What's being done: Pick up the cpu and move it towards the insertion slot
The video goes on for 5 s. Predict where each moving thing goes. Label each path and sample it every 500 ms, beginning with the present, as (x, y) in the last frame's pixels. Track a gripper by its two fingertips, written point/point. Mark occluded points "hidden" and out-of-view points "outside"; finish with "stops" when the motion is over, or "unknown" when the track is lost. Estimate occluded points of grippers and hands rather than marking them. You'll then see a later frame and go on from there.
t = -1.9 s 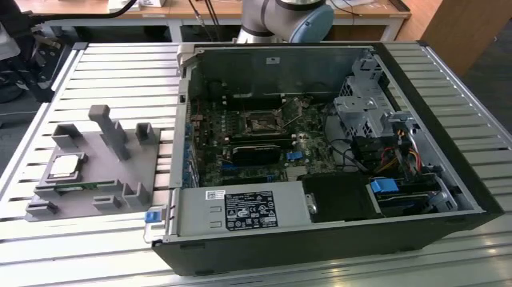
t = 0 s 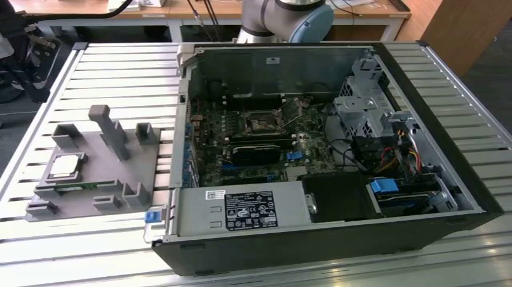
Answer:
gripper: (42, 97)/(41, 97) (41, 97)/(40, 97) (40, 98)/(39, 98) (39, 98)/(38, 98) (37, 98)/(37, 98) (35, 98)/(35, 98) (32, 99)/(31, 99) (29, 100)/(29, 100) stops

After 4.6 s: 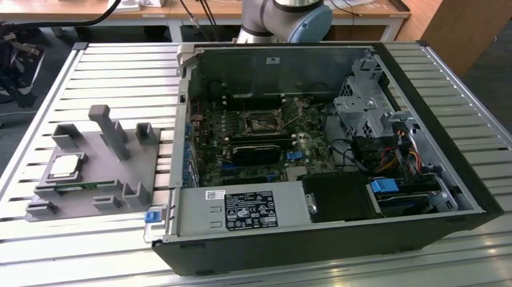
gripper: (28, 102)/(28, 102) (29, 103)/(28, 103) (29, 104)/(29, 104) (30, 105)/(29, 105) (30, 106)/(30, 106) (32, 108)/(32, 108) (34, 110)/(33, 110) (35, 111)/(35, 111) stops

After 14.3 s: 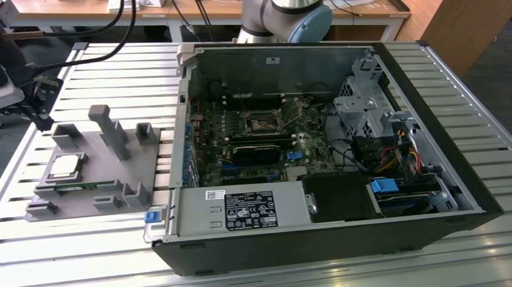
gripper: (46, 126)/(46, 126) (46, 127)/(46, 128) (44, 130)/(44, 130) (43, 132)/(43, 132) (43, 133)/(43, 133) (47, 134)/(41, 134) (54, 134)/(34, 135) (60, 134)/(28, 136) (64, 135)/(26, 137) (66, 138)/(29, 140) (67, 140)/(31, 143)

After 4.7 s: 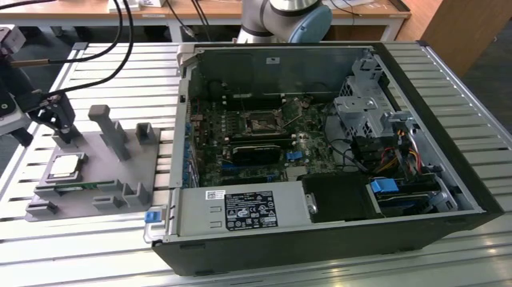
gripper: (66, 139)/(30, 141) (68, 141)/(31, 144) (70, 142)/(30, 145) (71, 144)/(31, 146) (72, 144)/(32, 147) (73, 145)/(33, 148) (73, 146)/(34, 149) (74, 147)/(35, 150) stops

